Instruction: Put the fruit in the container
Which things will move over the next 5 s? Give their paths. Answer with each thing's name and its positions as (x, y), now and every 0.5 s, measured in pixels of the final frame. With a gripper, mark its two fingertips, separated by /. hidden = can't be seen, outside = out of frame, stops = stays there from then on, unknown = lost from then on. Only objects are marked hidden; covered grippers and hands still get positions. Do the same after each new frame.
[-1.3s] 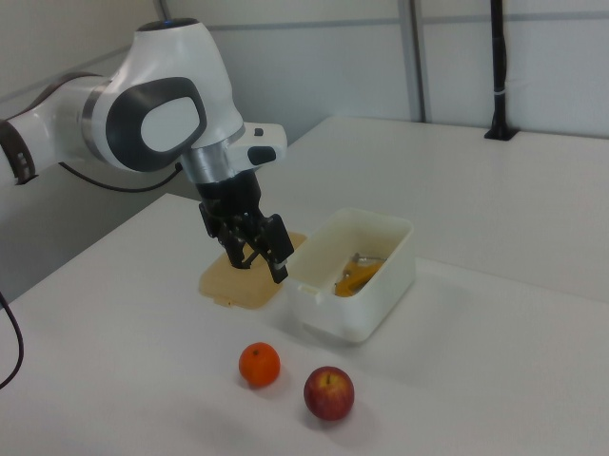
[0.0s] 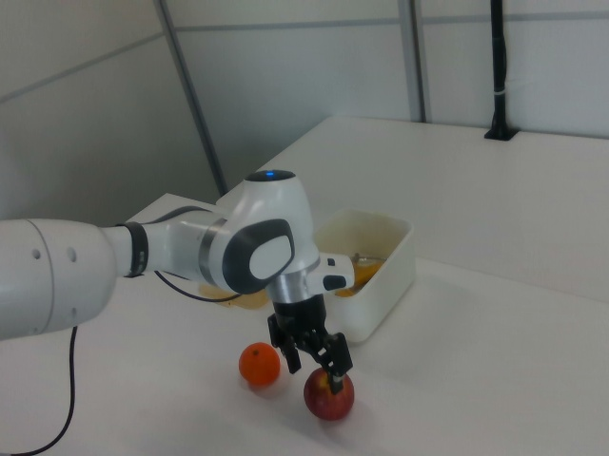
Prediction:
red apple: (329, 393) (338, 350) (346, 307) (355, 263) (351, 276) (347, 290) (345, 295) stops
orange: (259, 364) (259, 364) (259, 364) (259, 364) (259, 364) (259, 364) (258, 364) (260, 357) (281, 308) (301, 259) (312, 278)
gripper: (337, 389)/(298, 371) (348, 410)/(315, 394) (356, 368)/(324, 354) (366, 274)/(333, 266) (350, 266)/(316, 261) (319, 290)/(281, 283) (271, 354)/(233, 346) (270, 376)/(237, 369) (275, 332)/(245, 327) (307, 264)/(277, 259) (334, 266)/(301, 259)

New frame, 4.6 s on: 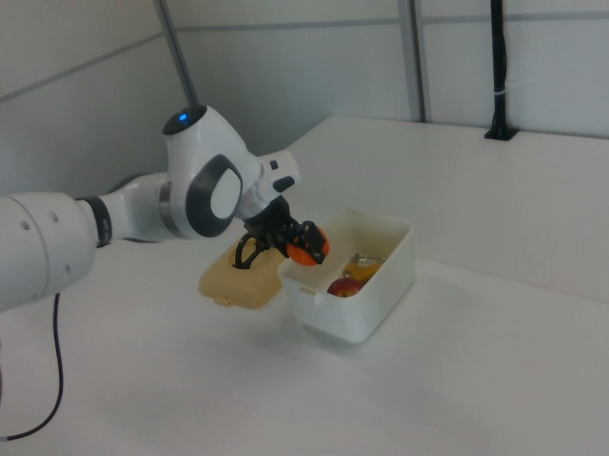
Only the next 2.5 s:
orange: (307, 245) (314, 291) (313, 294) stops
gripper: (320, 260)/(291, 255) (335, 263)/(299, 256) (299, 285)/(265, 273) (265, 289)/(228, 273) stops

